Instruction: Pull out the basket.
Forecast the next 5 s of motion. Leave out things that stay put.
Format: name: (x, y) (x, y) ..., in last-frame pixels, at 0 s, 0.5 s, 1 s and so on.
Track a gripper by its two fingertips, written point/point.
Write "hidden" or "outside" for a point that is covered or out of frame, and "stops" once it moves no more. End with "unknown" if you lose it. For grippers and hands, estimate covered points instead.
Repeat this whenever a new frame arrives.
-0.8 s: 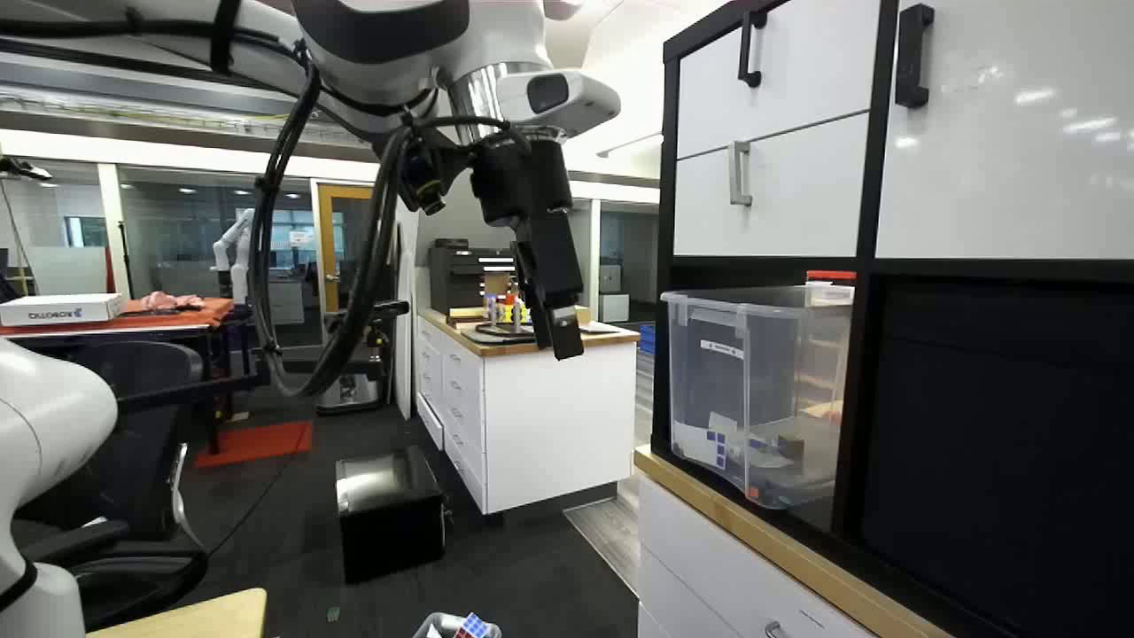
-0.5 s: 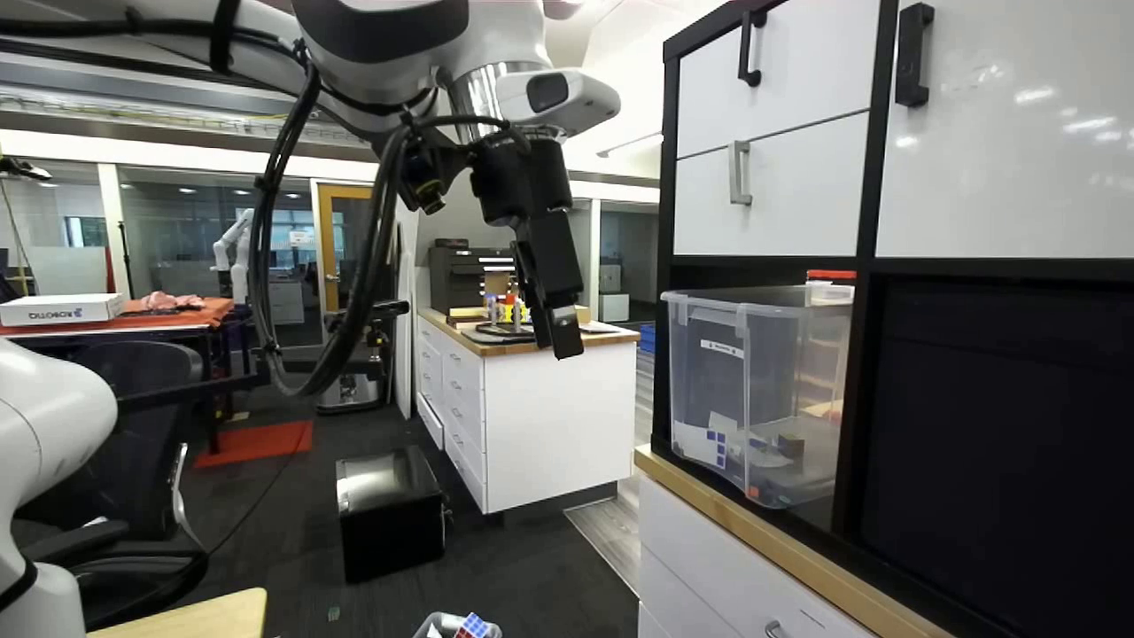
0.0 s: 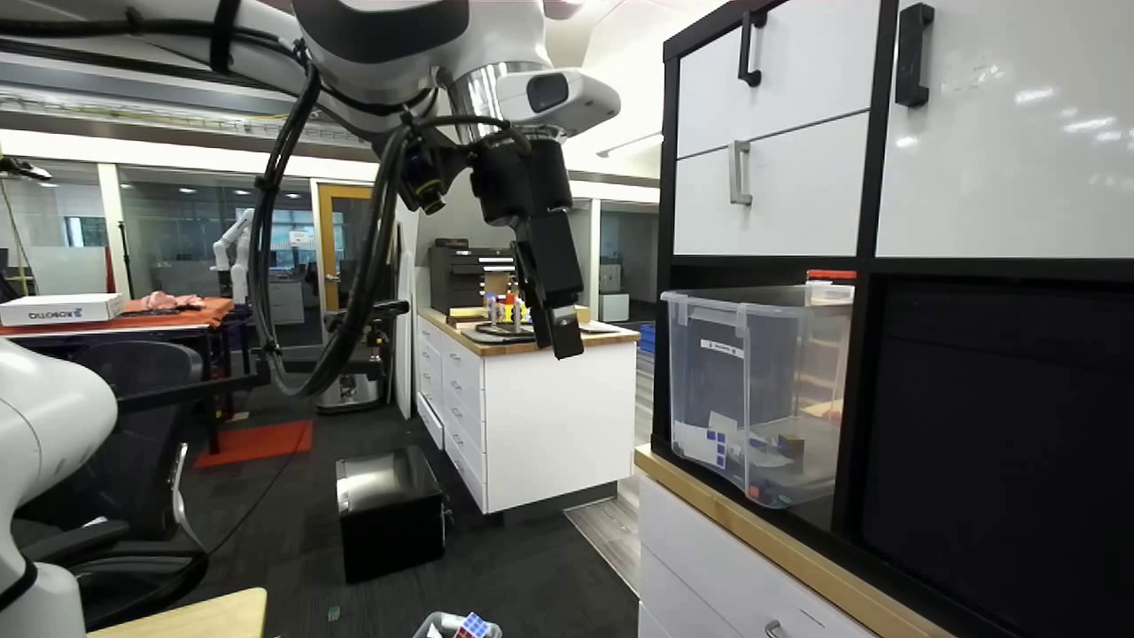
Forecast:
gripper: (571, 355)/(551, 347) (571, 355)/(550, 347) (565, 365)/(538, 356) (565, 366)/(524, 361) (596, 357)/(543, 358) (639, 341)/(581, 347) (650, 339)/(591, 345) (647, 340)/(588, 346) (640, 331)/(583, 342) (664, 316)/(607, 335) (692, 305)/(636, 329)

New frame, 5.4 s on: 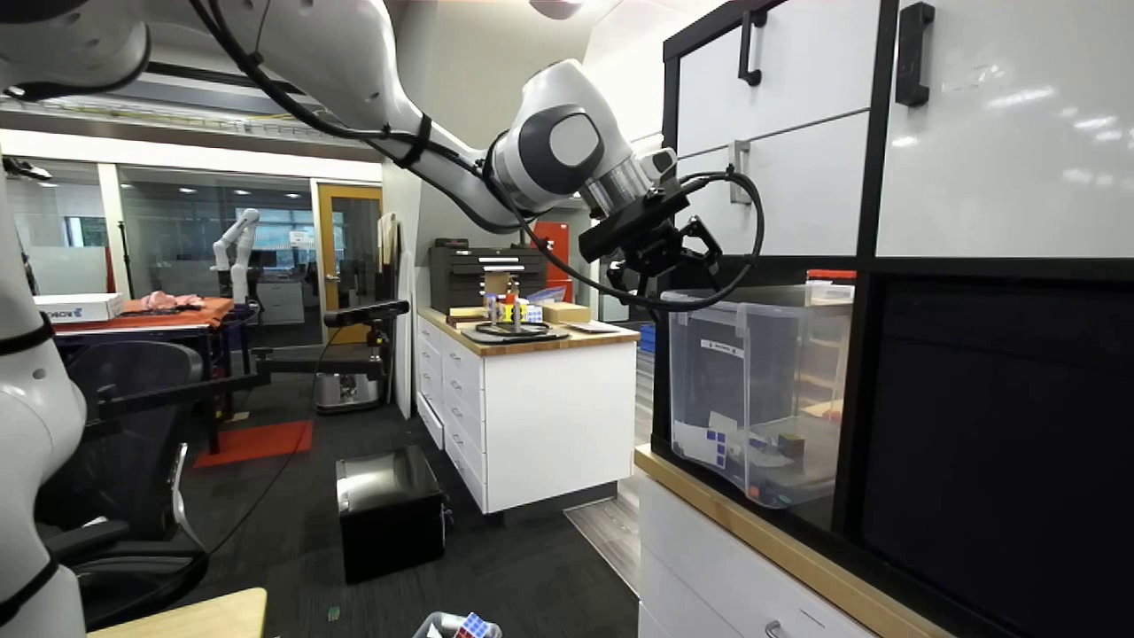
gripper: (715, 291)/(660, 318) (733, 291)/(680, 320) (744, 299)/(691, 329) (741, 306)/(694, 334) (736, 309)/(714, 323) (731, 309)/(718, 318) (727, 308)/(714, 317) (708, 308)/(696, 317) (697, 291)/(669, 312) (697, 260)/(642, 301) (665, 267)/(595, 297)

